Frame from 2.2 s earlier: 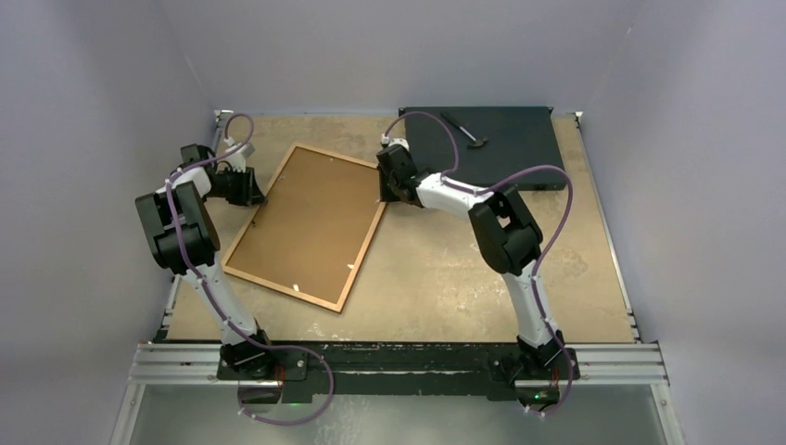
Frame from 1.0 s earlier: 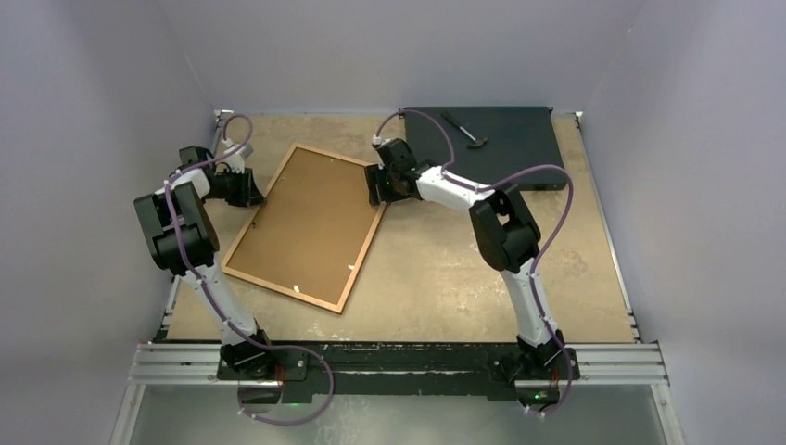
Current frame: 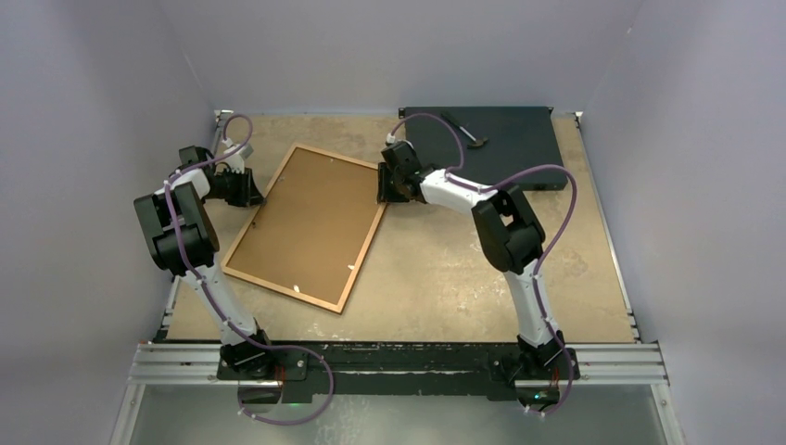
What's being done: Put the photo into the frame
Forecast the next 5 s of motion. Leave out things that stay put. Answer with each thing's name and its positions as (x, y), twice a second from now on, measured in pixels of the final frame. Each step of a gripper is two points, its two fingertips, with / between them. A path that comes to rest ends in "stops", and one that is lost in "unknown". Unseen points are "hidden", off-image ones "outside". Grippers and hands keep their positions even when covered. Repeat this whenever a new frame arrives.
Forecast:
robot's left gripper: (262, 201)/(265, 202) (262, 201)/(265, 202) (262, 201)/(265, 202) (262, 201)/(265, 202) (261, 201)/(265, 202) (261, 203)/(264, 204) (260, 204)/(264, 204) (260, 204)/(264, 204) (252, 208)/(262, 210) (232, 191)/(252, 196) (222, 193)/(243, 197)
robot's right gripper: (378, 199)/(389, 199) (380, 201)/(389, 200) (379, 198)/(390, 199) (379, 195)/(389, 197) (377, 192)/(390, 194) (381, 195)/(389, 196) (381, 195)/(386, 195) (370, 198)/(389, 197) (361, 230)/(378, 201) (369, 278)/(366, 244) (326, 287)/(321, 253)

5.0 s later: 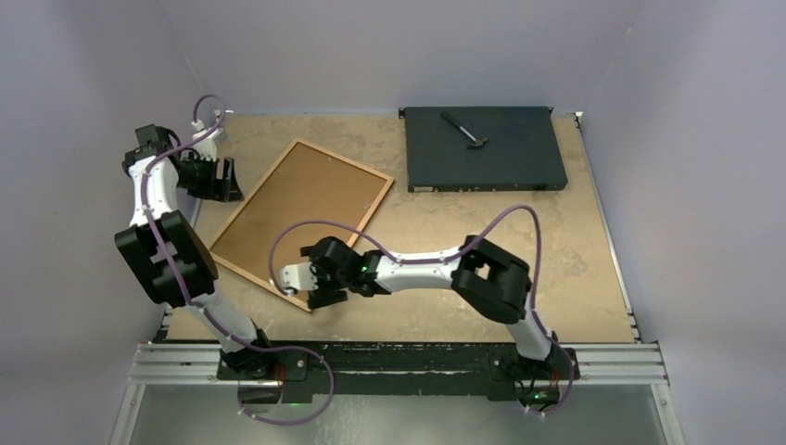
robot's left gripper: (222, 193)/(243, 197) (219, 199)/(240, 203) (219, 201)/(239, 205) (220, 204)/(239, 207) (226, 211)/(243, 218) (253, 242)/(260, 264) (239, 212)/(254, 234) (205, 185)/(235, 204) (213, 199)/(241, 219) (226, 217)/(252, 237) (242, 236)/(262, 264)
robot's right gripper: (327, 287)/(322, 254) (324, 272)/(320, 238) (329, 262)/(326, 237) (328, 258)/(327, 249) (318, 267)/(320, 258) (292, 258)/(294, 253) (321, 237)/(334, 204) (322, 258)/(326, 227) (324, 268)/(325, 244) (327, 272)/(328, 251) (319, 269)/(320, 262)

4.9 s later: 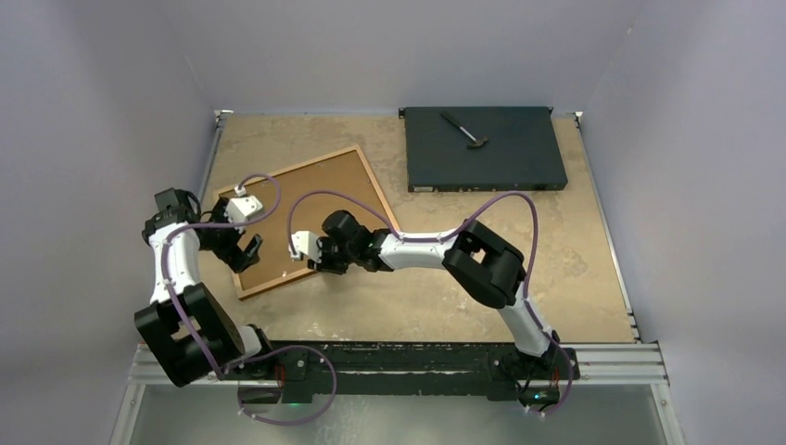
wooden picture frame: (305, 213) (302, 215) (302, 215) (302, 209) (303, 206) (305, 204) (305, 203) (305, 201) (307, 200) (311, 195) (306, 193)
robot's left gripper: (238, 233)/(259, 258) (249, 249)/(264, 281) (252, 251)/(262, 287) (247, 231)/(255, 261) (254, 232)/(258, 252) (255, 235)/(257, 242) (255, 233)/(256, 240) (255, 229)/(257, 236) (255, 226)/(257, 233) (235, 188)/(251, 220) (193, 140)/(235, 167)
robot's right gripper: (320, 268)/(321, 261) (312, 271)/(313, 265) (304, 270)/(305, 265) (290, 249)/(291, 245) (292, 251)/(293, 248) (291, 247)/(293, 242) (316, 239)/(324, 201) (348, 258)/(351, 221) (345, 232)/(347, 222) (343, 228)/(345, 219) (317, 206)/(320, 197)

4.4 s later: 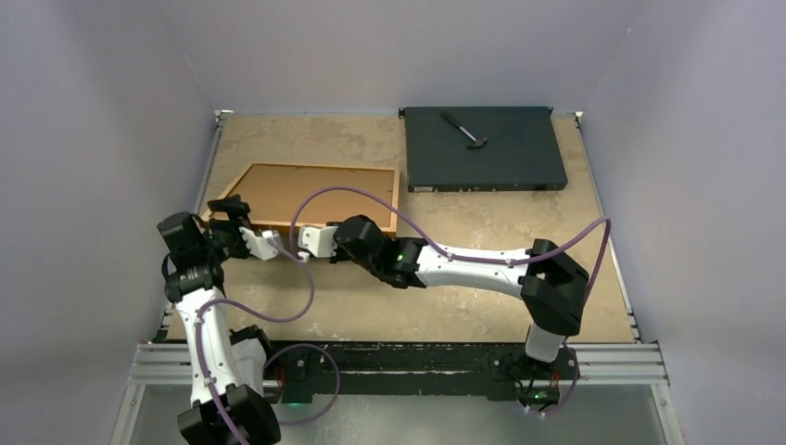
wooden picture frame: (312, 195) (307, 193) (302, 191) (327, 176) (333, 220) (341, 231) stops
robot's left gripper: (240, 196)/(253, 225) (200, 148)/(238, 177) (152, 104)/(206, 117) (181, 129)/(223, 140) (214, 197)/(246, 211) (223, 227)/(250, 243) (227, 226)/(257, 239) (254, 229)/(284, 232) (261, 217)/(289, 218) (273, 215)/(304, 219) (267, 207)/(300, 209)
robot's right gripper: (345, 230)/(346, 222) (319, 208)/(323, 199) (328, 172)/(332, 166) (371, 149)/(375, 147) (391, 204)/(395, 203) (402, 215)/(407, 215) (405, 216)/(426, 215) (469, 176)/(500, 184) (531, 197)/(562, 216) (538, 198)/(568, 218) (517, 195)/(551, 206)

